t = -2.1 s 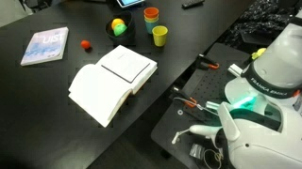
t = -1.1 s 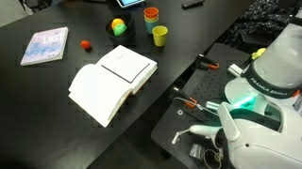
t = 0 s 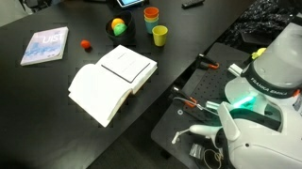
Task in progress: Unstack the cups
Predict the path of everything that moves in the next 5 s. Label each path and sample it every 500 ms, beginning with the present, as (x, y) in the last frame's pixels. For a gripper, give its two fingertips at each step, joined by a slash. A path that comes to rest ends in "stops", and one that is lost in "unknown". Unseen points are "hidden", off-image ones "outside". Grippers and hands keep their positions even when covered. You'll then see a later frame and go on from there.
orange cup: (151, 16) (151, 16) (151, 16) (152, 16) (153, 16) (151, 13) (149, 6) (155, 2) (163, 1) (165, 7) (166, 11)
black robot gripper: outside outside (152, 12)/(163, 4) (155, 13)/(162, 8) (156, 13)/(159, 11) (155, 10)/(157, 8) outside outside outside outside (169, 6)/(172, 5)

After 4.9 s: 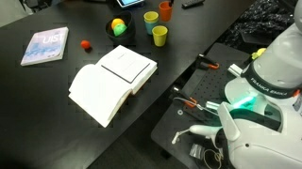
orange cup: (166, 11) (165, 13) (165, 16) stops
black robot gripper: (170, 7)/(172, 5) (165, 5)/(172, 3) (161, 3)/(171, 2) (157, 2)/(170, 0) (155, 7)/(168, 3) (153, 12)/(166, 7) (152, 17)/(165, 10) (152, 19)/(164, 12) (151, 18)/(163, 10) stops

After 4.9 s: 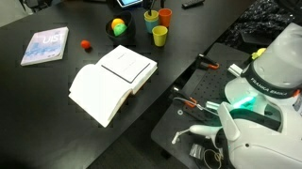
yellow cup: (151, 20) (151, 20) (151, 19) (149, 17) (143, 13) (138, 8) (138, 1) (143, 5) (147, 9) (150, 14) (149, 16)
blue cup: (152, 23) (152, 23) (152, 23) (150, 23) (146, 26) (143, 28) stops
black robot gripper: (150, 15)/(162, 8) (152, 17)/(160, 12) (154, 15)/(156, 13) (152, 12)/(154, 10) (146, 6)/(148, 5) (142, 2)/(144, 0) outside outside outside (154, 8)/(156, 7) (152, 11)/(156, 9)

